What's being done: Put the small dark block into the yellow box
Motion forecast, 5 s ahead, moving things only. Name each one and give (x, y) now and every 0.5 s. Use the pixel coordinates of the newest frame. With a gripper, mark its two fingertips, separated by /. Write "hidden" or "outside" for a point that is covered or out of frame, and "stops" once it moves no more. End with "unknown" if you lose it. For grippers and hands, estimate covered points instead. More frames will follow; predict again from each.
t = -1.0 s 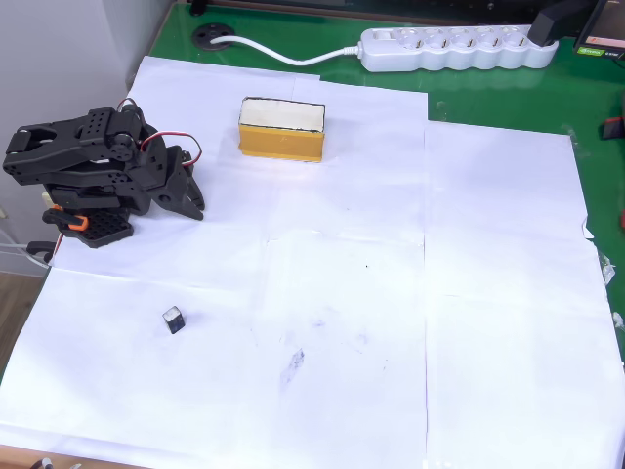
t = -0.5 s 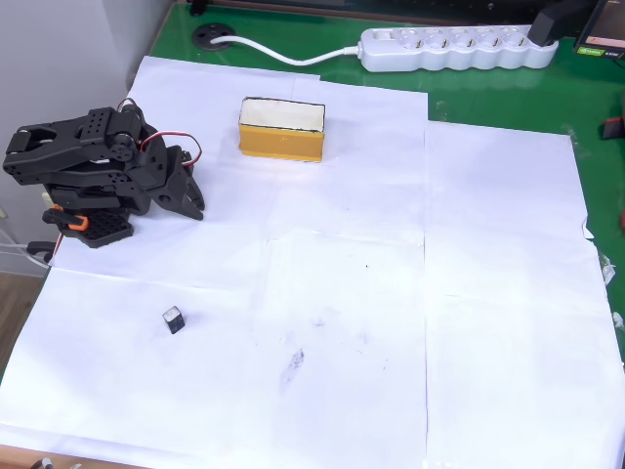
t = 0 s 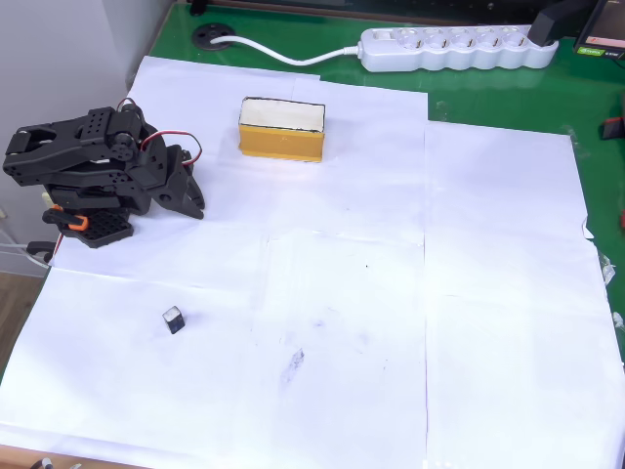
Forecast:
small dark block: (174, 320) (174, 320) (174, 320) (174, 320) (174, 320) (174, 320) (174, 320) (174, 320) (175, 320) (183, 319) (188, 295)
black robot gripper: (202, 218)/(204, 207) (202, 204)/(207, 192) (196, 227)/(211, 213) (177, 275)/(203, 254) (163, 326)/(194, 296) (155, 334)/(188, 302) (161, 332)/(188, 305) (166, 331)/(188, 309) (170, 330)/(184, 315) (177, 328)/(190, 313) (182, 305)/(196, 290)

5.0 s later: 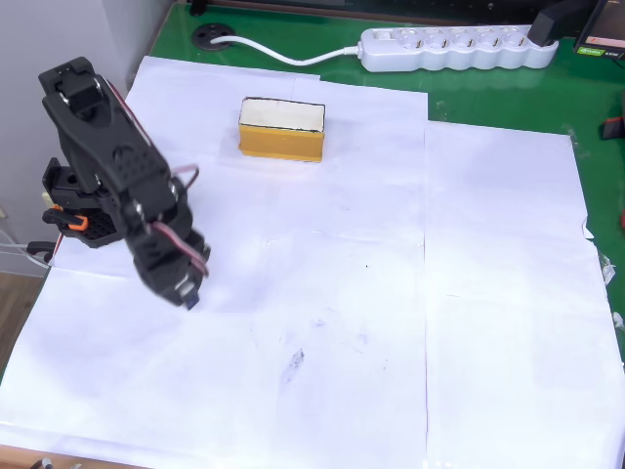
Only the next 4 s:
small dark block: (188, 295) (220, 223) (251, 152) (282, 80) (288, 100) (284, 106) hidden hidden hidden
black robot gripper: (182, 305)/(196, 290) (215, 234)/(227, 221) (249, 164)/(258, 153) (283, 94)/(289, 84) (289, 113)/(294, 102) (289, 117)/(290, 91) (296, 110)/(289, 52) (268, 181)/(270, 149) (217, 219)/(220, 206)

